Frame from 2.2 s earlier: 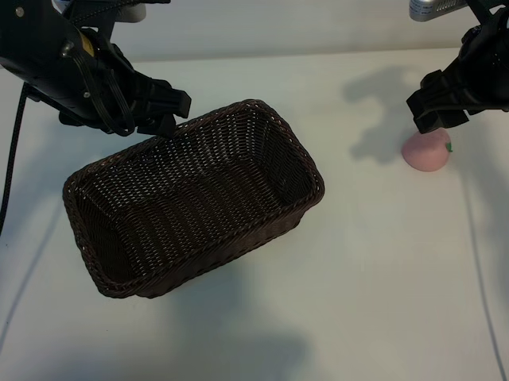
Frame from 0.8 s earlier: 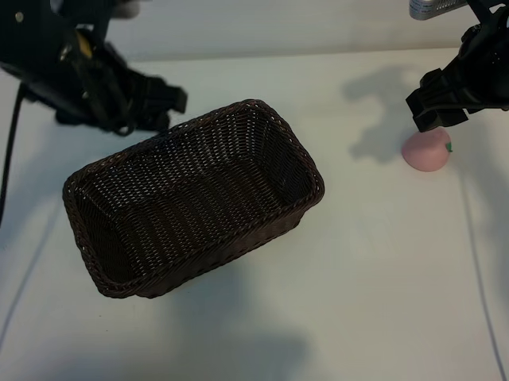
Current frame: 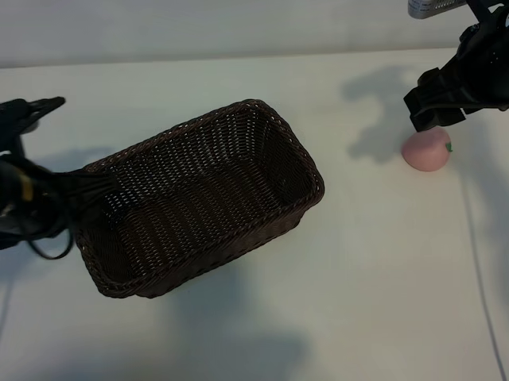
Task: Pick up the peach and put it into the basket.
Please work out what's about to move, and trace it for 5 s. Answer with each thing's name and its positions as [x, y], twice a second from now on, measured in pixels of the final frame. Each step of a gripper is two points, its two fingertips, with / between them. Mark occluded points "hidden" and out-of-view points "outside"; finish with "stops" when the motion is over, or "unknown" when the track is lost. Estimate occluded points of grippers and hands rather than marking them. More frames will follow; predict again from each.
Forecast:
dark brown wicker basket: [193, 198] [193, 198] [193, 198] [204, 196] [212, 193] [218, 179] [232, 164] [248, 158] [256, 166] stops
robot's left gripper: [41, 224]/[87, 210] [67, 235]/[109, 220] [80, 247]/[122, 234] [99, 246]/[112, 242] [114, 229]/[122, 226] [108, 205]/[114, 202] [123, 192]/[129, 189] [151, 160]/[157, 158] [164, 168]/[170, 167] [165, 162]/[170, 161] [169, 174]/[174, 172]

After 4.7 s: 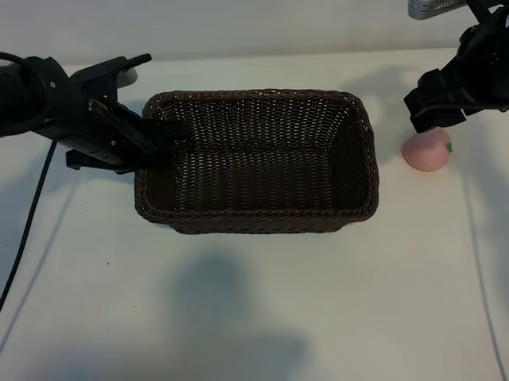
robot's left gripper: [165, 164]/[170, 163] [168, 174]/[175, 172] [152, 166]/[185, 155] [86, 149]/[126, 138] [68, 131]/[111, 121] [69, 130]/[111, 121] [90, 138]/[131, 130] stops
robot's right gripper: [420, 123]/[461, 109] [420, 123]/[461, 109] [420, 123]/[461, 109] [420, 123]/[461, 109] [418, 118]/[459, 105] [417, 115]/[459, 103] [421, 113]/[464, 103] [427, 108]/[471, 98] [431, 120]/[470, 117] [412, 142]/[446, 141] [426, 147]/[429, 147]

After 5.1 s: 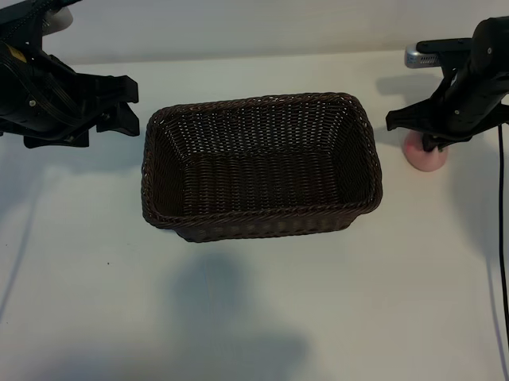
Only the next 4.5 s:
pink peach: [425, 148] [443, 97] [403, 98] [326, 135] [302, 166] [303, 178] [303, 187] stops
robot's right gripper: [427, 146]/[429, 146] [455, 88]/[458, 87] [408, 91]/[411, 90] [324, 127]/[327, 126] [306, 166]/[309, 165] [300, 168]/[316, 162] [308, 134]/[339, 121] [391, 109]/[425, 100] [401, 108]/[435, 99] [402, 108]/[436, 99]

